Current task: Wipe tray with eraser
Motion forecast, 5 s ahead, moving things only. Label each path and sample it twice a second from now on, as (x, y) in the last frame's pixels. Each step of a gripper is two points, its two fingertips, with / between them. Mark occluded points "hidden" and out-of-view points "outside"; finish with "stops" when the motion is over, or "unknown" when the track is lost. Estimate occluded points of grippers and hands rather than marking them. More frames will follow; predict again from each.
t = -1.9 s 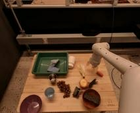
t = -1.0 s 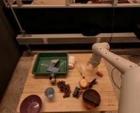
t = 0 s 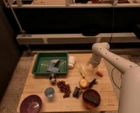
robot's right gripper: (94, 72)/(88, 64) (94, 72)/(88, 64) (94, 71)/(88, 63) (95, 69)/(88, 60) (94, 69)/(88, 60) (99, 78)/(92, 68) (107, 84)/(98, 73) (108, 94)/(98, 81) (106, 100)/(96, 87) (103, 102)/(93, 88) (99, 100)/(90, 88)

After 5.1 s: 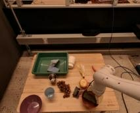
dark rectangular eraser: (90, 98) (89, 98) (89, 98) (89, 98) (89, 99) (90, 95) (90, 86) (81, 82) (68, 78) (61, 71) (60, 68)
robot's right gripper: (98, 100)/(89, 88) (97, 101)/(88, 89) (98, 101)/(88, 89) (95, 98)/(91, 93) (93, 95)/(93, 94) (95, 91)/(95, 90) (96, 83)/(96, 82) (88, 78)/(88, 77) (72, 73)/(72, 72) (65, 66)/(65, 65) (65, 65)/(65, 65)

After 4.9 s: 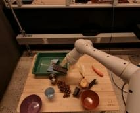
dark rectangular eraser: (60, 69) (58, 66) (54, 62) (53, 62) (55, 63) (56, 58) (52, 57) (50, 62) (52, 64) (54, 62) (52, 59)
robot's right gripper: (65, 65)/(65, 64) (65, 65)/(64, 64) (59, 58)/(59, 57) (58, 58)/(57, 58) (60, 59)/(59, 58) (60, 55)/(60, 55) (56, 53)/(56, 52) (54, 57)/(53, 57) (55, 60)/(54, 59) (60, 58)/(60, 58) (59, 54)/(58, 54)

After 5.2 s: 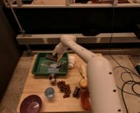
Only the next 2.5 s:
dark rectangular eraser: (51, 58) (52, 60) (53, 63) (54, 65) (58, 61) (52, 57)
robot's right gripper: (55, 54)/(55, 53) (50, 55)/(50, 54) (50, 60)/(49, 59) (57, 61)/(57, 61) (62, 57)/(62, 57) (56, 54)/(56, 53)

